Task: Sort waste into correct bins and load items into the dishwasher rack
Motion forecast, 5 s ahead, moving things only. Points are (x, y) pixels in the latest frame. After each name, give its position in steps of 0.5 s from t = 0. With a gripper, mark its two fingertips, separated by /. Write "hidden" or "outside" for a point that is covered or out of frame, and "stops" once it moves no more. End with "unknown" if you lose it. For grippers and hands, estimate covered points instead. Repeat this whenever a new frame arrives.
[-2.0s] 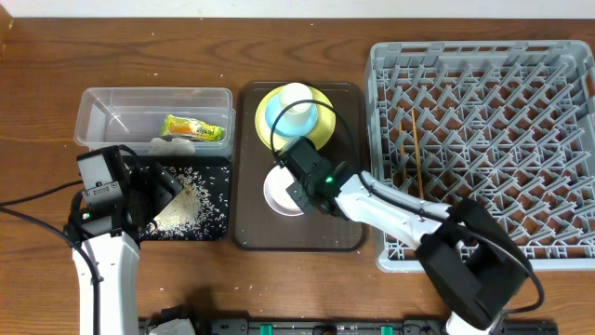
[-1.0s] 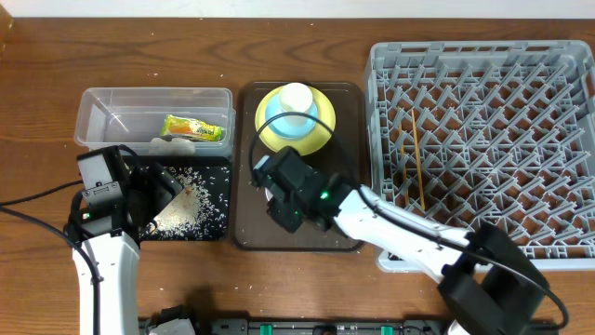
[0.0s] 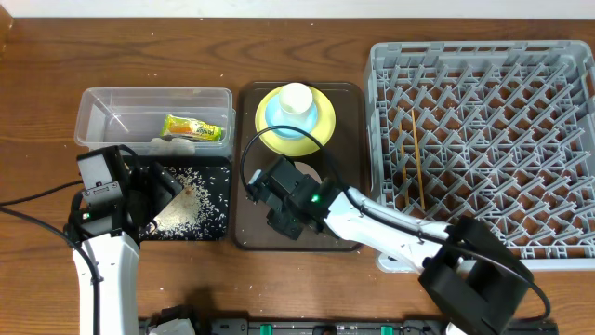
robot's right gripper: (274, 219)/(281, 209) (278, 218)/(282, 212) (280, 216)/(284, 209) (290, 221)/(294, 213) (285, 211)/(287, 208) (286, 214)/(288, 208) (291, 216)/(292, 214) (293, 216)/(293, 216) (285, 218)/(286, 217) (279, 182)/(279, 182) (278, 215)/(286, 202)

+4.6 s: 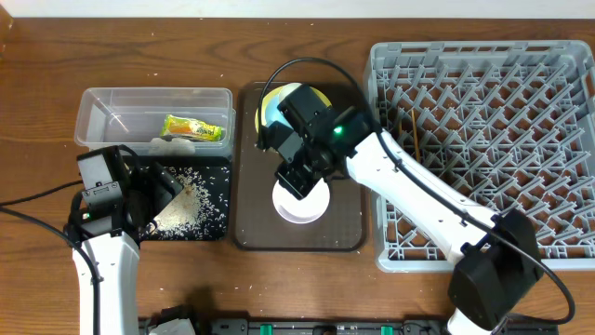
pink bowl: (301, 195) hidden hidden (302, 194) (316, 174) (347, 122) (378, 69) (389, 57) (397, 66) (398, 78) (400, 80)
robot's right gripper: (281, 187)/(282, 186) (279, 219)/(287, 206) (288, 225)/(295, 213) (297, 221)/(298, 218) (280, 224)/(280, 224) (309, 110)/(309, 110) (401, 51)/(401, 51) (395, 64)/(395, 64) (410, 66)/(410, 66) (417, 68)/(417, 69) (422, 72)/(423, 73)

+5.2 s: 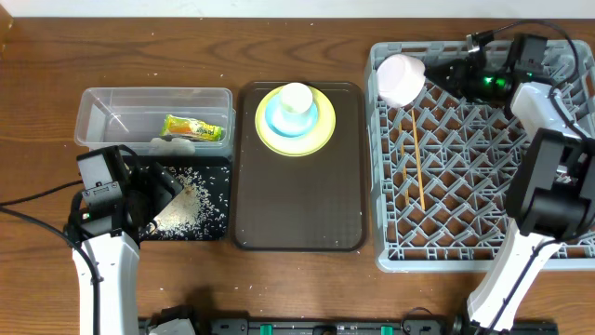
white cup: (296, 102) (296, 102) (296, 102) (296, 102) (296, 102) hidden hidden hidden hidden (371, 106) (373, 119)
robot's right gripper: (427, 71)/(429, 72) (456, 71)/(459, 72) (388, 94)/(394, 92) (302, 102)/(310, 96) (289, 115)/(297, 107) (288, 116)/(295, 108) (290, 117)/(292, 115) (289, 114)/(289, 114) (321, 108)/(321, 108) (372, 106)/(372, 106) (373, 122)/(373, 122)

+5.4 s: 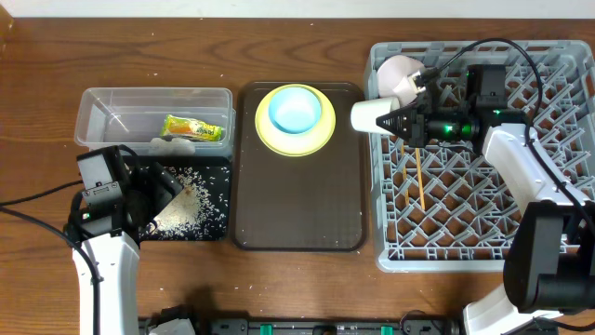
white cup: (375, 116) (373, 112) (379, 107) (394, 101) (388, 104) (388, 104) (388, 104) (387, 102) (386, 99) stops
robot's right gripper: (378, 120)/(378, 120) (376, 124)/(376, 124) (382, 129)/(382, 129) (393, 150)/(393, 150) (401, 150)/(401, 150) (399, 121)/(405, 119) (377, 169)/(388, 166) (379, 185)/(384, 183) (378, 177)/(379, 177) (376, 172)/(377, 172) (374, 171)/(377, 170)

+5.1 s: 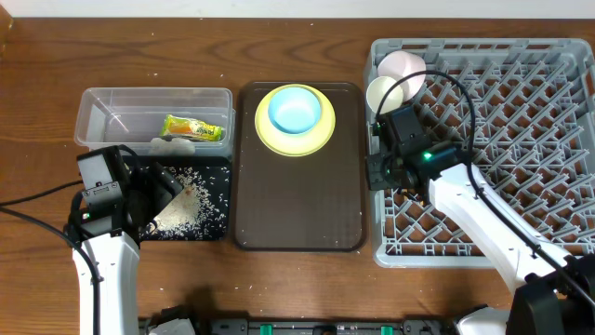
white cup: (386, 94) (386, 94) hidden hidden (386, 94) (387, 94) (391, 95) hidden hidden (390, 97) (372, 114)
robot's right gripper: (373, 171)/(379, 170) (364, 113)/(380, 108) (356, 106)/(370, 103) (348, 108)/(366, 106) (352, 97)/(367, 95) (362, 95)/(376, 94) (374, 89)/(377, 89) (387, 87)/(387, 87) (399, 84)/(399, 84) (383, 100)/(383, 100) (372, 114)/(372, 114)

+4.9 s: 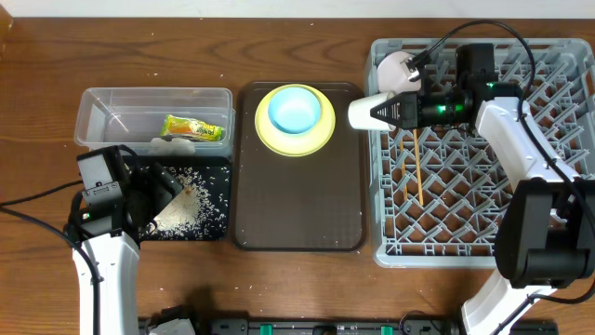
white cup: (372, 113) (371, 119) (382, 116) (387, 114) (387, 113) (384, 113) (385, 96) (389, 97) (390, 98) hidden (390, 98)
robot's right gripper: (372, 112)/(372, 112) (374, 122)/(374, 122) (387, 123)/(387, 123) (389, 129)/(389, 129) (388, 127)/(388, 127) (386, 131)/(387, 131) (395, 149)/(396, 149) (400, 156)/(401, 156) (381, 115)/(393, 113) (352, 103)/(369, 104) (359, 88)/(371, 90)

